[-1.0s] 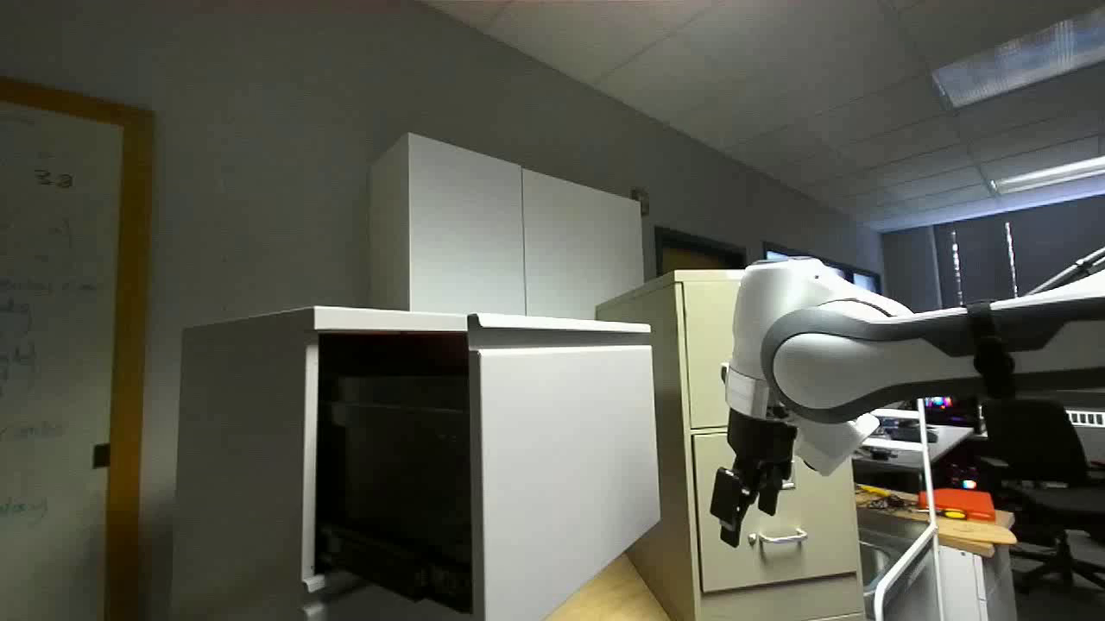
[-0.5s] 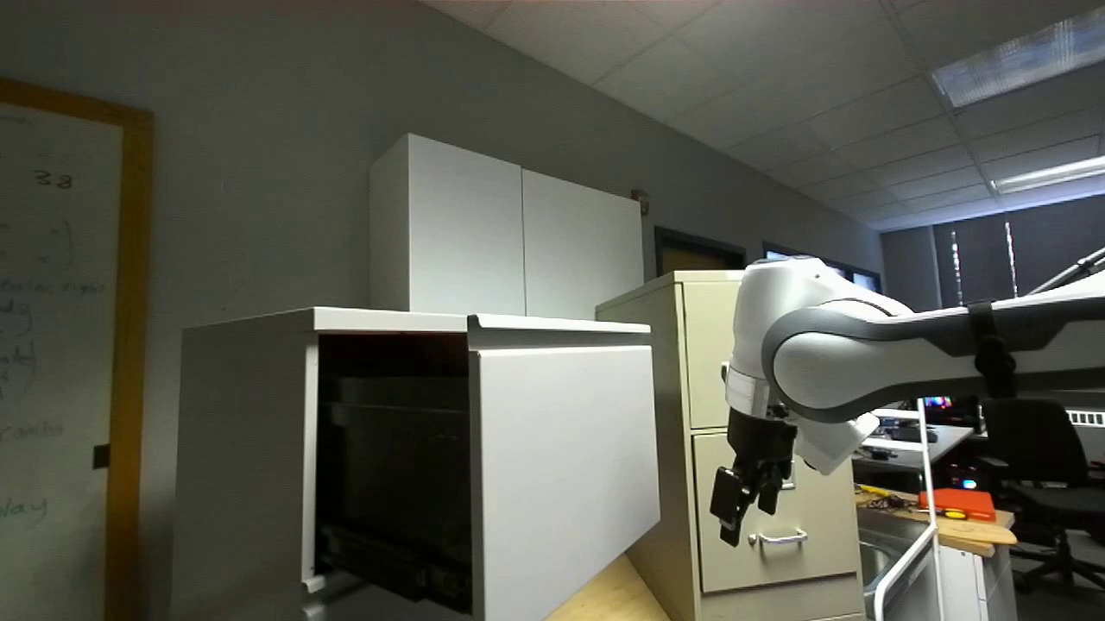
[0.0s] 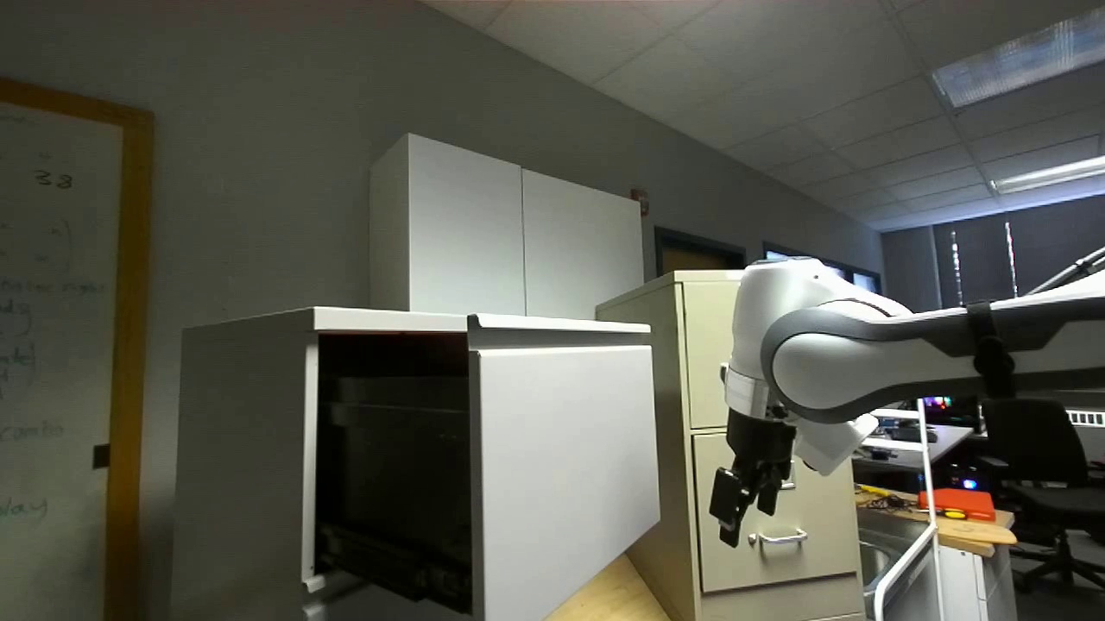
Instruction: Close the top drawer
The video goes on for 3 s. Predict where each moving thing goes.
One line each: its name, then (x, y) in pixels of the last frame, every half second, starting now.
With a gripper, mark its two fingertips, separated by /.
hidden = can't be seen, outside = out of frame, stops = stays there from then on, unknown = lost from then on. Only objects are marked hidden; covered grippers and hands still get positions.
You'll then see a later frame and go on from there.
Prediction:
white cabinet drawer: (497, 459) (497, 459) (497, 459) (487, 457) (459, 454) (427, 451) (408, 448)
gripper: (764, 512)/(731, 541) (732, 487)/(699, 514) (662, 441)/(645, 453) (610, 416)/(609, 417) (562, 400)/(559, 401) (499, 393)/(496, 394) (438, 389)/(435, 390)

